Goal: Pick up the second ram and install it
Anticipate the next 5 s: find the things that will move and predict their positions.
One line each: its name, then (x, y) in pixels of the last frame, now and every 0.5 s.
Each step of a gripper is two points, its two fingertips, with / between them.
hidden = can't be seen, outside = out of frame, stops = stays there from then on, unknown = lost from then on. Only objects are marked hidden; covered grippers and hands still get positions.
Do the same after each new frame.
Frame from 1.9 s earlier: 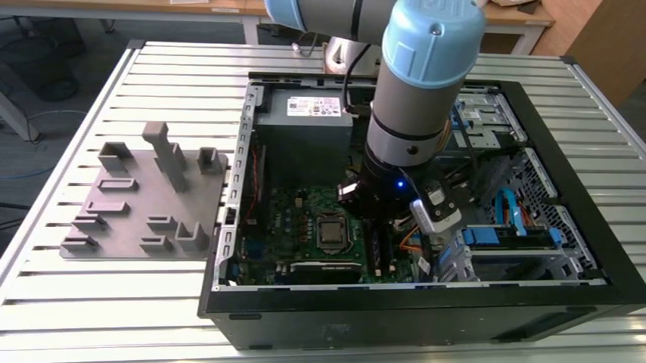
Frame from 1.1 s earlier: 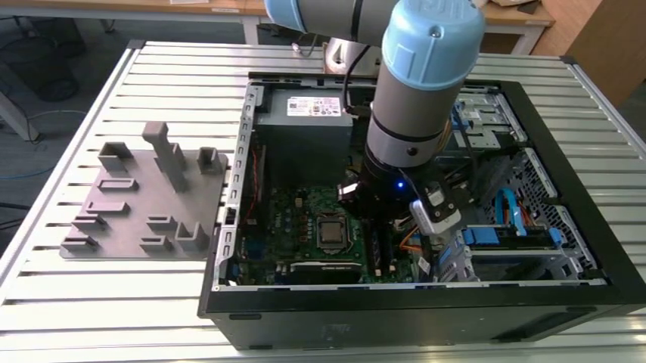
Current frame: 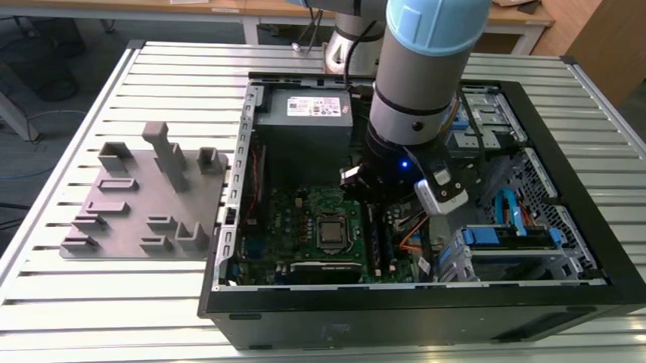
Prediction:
gripper: (377, 215)/(377, 215) (377, 214)/(377, 214) (379, 206)/(379, 206) (380, 204)/(379, 204) (380, 204)/(379, 204) (380, 204)/(379, 204) (379, 206)/(379, 206) (377, 206)/(377, 206) (375, 200)/(375, 200) (370, 197)/(370, 197) (370, 198)/(370, 198)

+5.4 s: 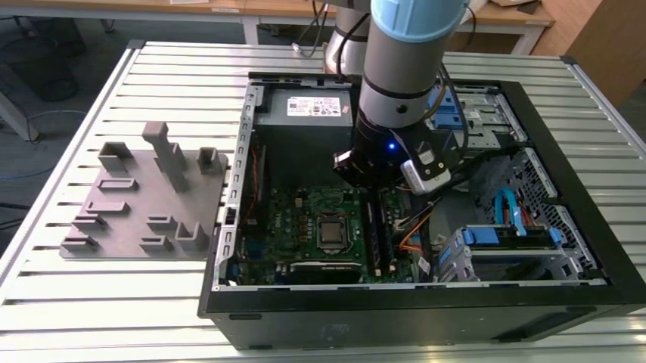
gripper: (369, 199)/(369, 199) (369, 200)/(369, 200) (370, 197)/(370, 197) (371, 201)/(371, 201) (372, 211)/(372, 211) (374, 224)/(374, 224) (375, 236)/(375, 236) (375, 238)/(375, 238) (374, 239)/(374, 239) (375, 238)/(375, 238) (375, 232)/(375, 232)

